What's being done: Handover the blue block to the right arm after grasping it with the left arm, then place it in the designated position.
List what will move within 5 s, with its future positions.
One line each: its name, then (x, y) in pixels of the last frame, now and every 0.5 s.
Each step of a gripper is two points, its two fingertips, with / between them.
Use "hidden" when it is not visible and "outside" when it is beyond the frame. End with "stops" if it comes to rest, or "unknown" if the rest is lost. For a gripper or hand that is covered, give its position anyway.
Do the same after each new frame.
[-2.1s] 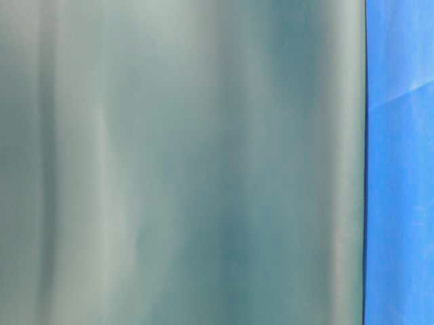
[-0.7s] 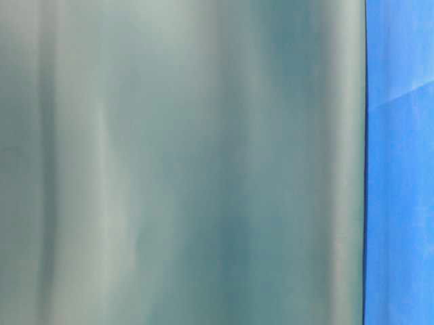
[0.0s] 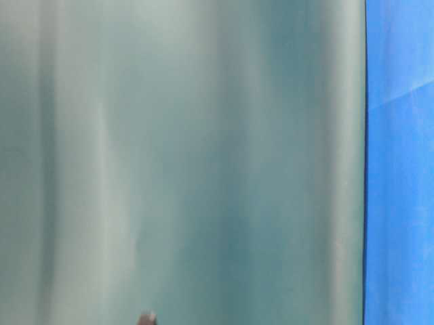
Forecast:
robot's left gripper: (131, 317)/outside (147, 201)/(126, 204) (166, 152)/(150, 141) (247, 151)/(247, 140) (274, 157)/(283, 150) (273, 159)/(282, 153) (273, 159)/(282, 152) (295, 159)/(310, 153) (352, 162)/(382, 155) (428, 168)/outside outside

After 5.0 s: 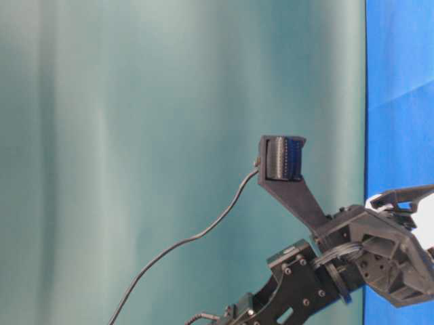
blue block: hidden hidden hidden (349, 199) (275, 208) (228, 216) (229, 216) (218, 222) (192, 238) (167, 254) (147, 283)
robot's left gripper: outside outside outside (370, 177)/(388, 175) (263, 187)/(267, 187) (233, 193)/(232, 194) (233, 193)/(232, 194) (233, 193)/(231, 193) (224, 189)/(222, 190) (166, 215)/(154, 221) (138, 261)/(122, 275)

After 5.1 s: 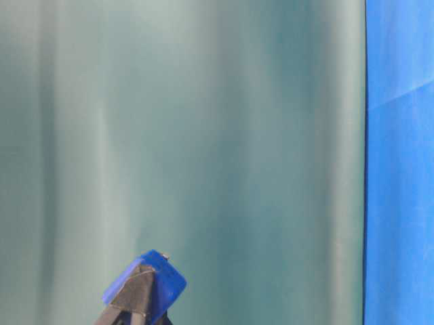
robot's right gripper: outside outside outside outside outside outside outside outside/(104, 8) (167, 114)/(81, 134) (148, 248)/(58, 258) (143, 281)/(52, 289)

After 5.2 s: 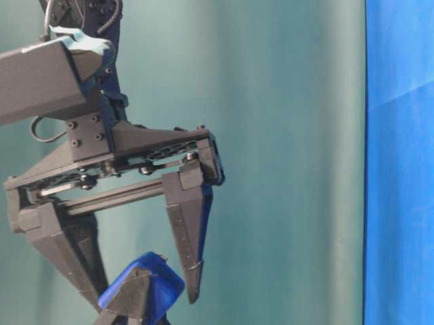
blue block: (142, 292) (137, 292) (132, 293) (142, 232) (148, 138) (140, 88) (127, 94) (140, 93) stops
robot's left gripper: (136, 263)/(118, 280) (130, 263)/(111, 279) (129, 260)/(91, 296) (128, 260)/(90, 297) (128, 260)/(89, 298) (127, 260)/(88, 299) stops
robot's right gripper: (145, 280)/(58, 288) (126, 282)/(79, 286) (124, 284)/(78, 288) (141, 249)/(96, 257) (150, 128)/(104, 143) (144, 83)/(100, 99) (120, 87)/(99, 102) (117, 88)/(129, 98) (119, 89)/(132, 97) stops

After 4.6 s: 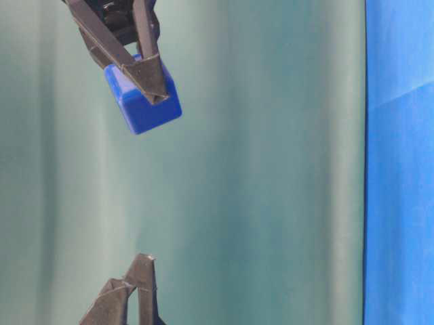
blue block: (143, 93) (144, 93) (160, 83) (230, 39) (244, 29) (244, 30) (273, 65) (310, 109) (396, 169) (430, 198) hidden
robot's left gripper: (126, 260)/(86, 299) (126, 260)/(86, 300) (126, 260)/(86, 300) (124, 260)/(83, 299) (124, 260)/(83, 299) (124, 260)/(83, 299) (125, 260)/(85, 299) (124, 260)/(84, 299) (124, 260)/(84, 299) (128, 260)/(89, 300) (132, 261)/(95, 301)
robot's right gripper: (121, 89)/(134, 97) (121, 88)/(134, 96) (129, 87)/(142, 94) (223, 39)/(224, 46) (232, 32)/(232, 39) (233, 33)/(232, 40) (227, 37)/(228, 44) (283, 116)/(279, 117) (375, 200)/(361, 192) (420, 223)/(401, 213) outside/(431, 221)

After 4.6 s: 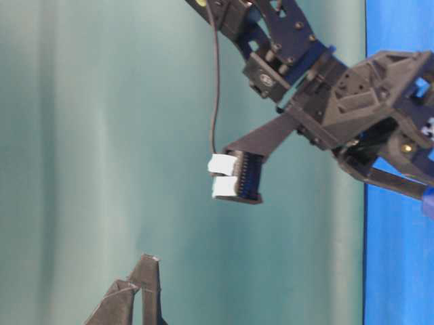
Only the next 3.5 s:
robot's right gripper: (428, 225)/(409, 215) outside/(432, 221) outside/(432, 226) outside/(427, 222) (430, 234)/(400, 212) (301, 174)/(294, 162) (177, 99)/(194, 100) (129, 54)/(155, 63)

